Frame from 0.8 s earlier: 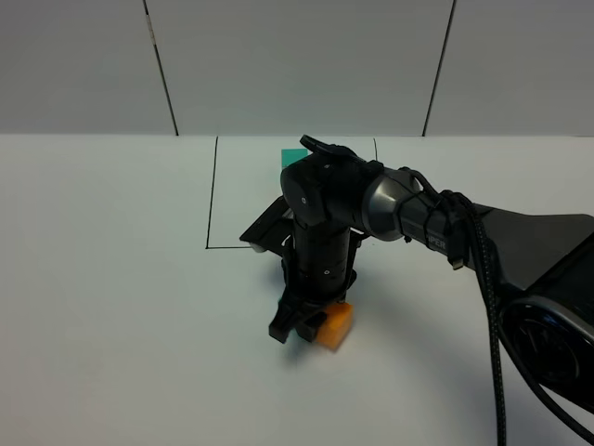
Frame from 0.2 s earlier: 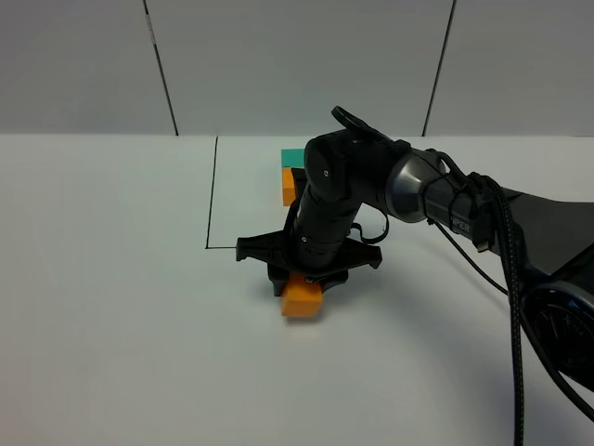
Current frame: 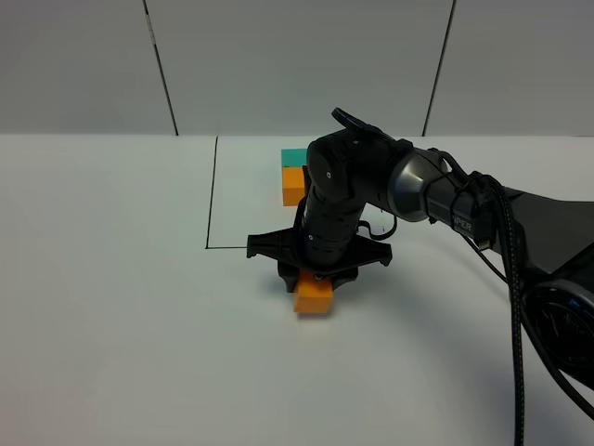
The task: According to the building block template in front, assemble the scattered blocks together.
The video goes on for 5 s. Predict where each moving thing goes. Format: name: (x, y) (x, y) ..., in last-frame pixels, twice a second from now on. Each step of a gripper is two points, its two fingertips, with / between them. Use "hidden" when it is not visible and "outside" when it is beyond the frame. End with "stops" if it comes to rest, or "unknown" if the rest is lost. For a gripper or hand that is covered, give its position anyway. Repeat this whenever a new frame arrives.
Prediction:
orange block: (314, 292) (325, 294) (326, 309) stops
black robot gripper: (291, 292)/(332, 289) (304, 293)/(344, 292) (304, 310)/(344, 307) (302, 312)/(344, 311) (293, 297)/(354, 296) (280, 271)/(369, 271) (470, 194)/(531, 206) outside outside outside outside

